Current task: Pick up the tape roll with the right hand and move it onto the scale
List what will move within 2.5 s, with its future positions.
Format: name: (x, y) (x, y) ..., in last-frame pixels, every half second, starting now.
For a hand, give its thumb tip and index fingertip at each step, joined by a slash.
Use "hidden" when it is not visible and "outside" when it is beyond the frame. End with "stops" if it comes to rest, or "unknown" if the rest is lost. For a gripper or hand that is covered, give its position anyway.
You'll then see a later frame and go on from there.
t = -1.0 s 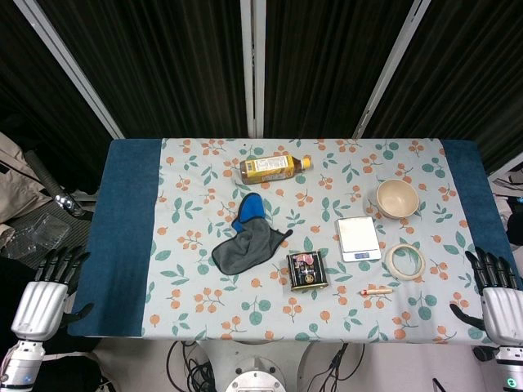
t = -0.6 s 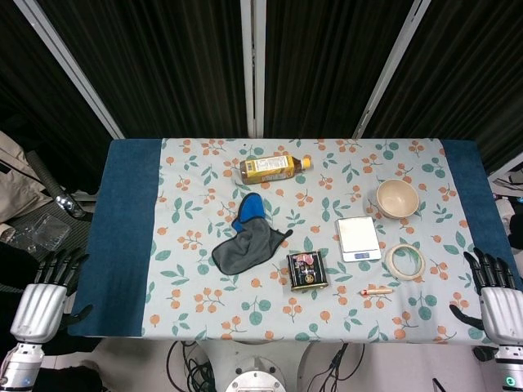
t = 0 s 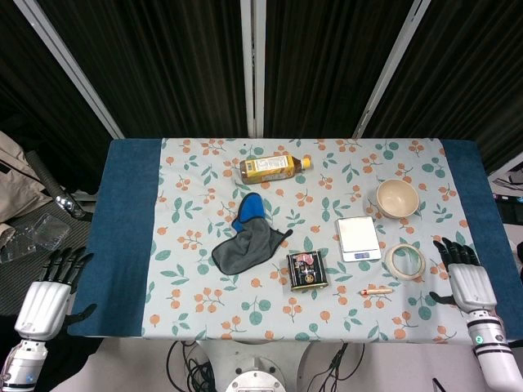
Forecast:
beige tape roll: (405, 262) (405, 262) (405, 262) (403, 248) (379, 232) (366, 231)
left robot hand: (96, 305)/(93, 254) (92, 305)/(90, 254) (92, 307)/(88, 256) (91, 307)/(88, 256) (87, 308)/(84, 257) (85, 309)/(81, 257)
right robot hand: (430, 292)/(434, 241) (405, 282)/(404, 232) (399, 282)/(397, 233) (396, 267)/(396, 216) (374, 250)/(370, 201) (362, 249)/(355, 202)

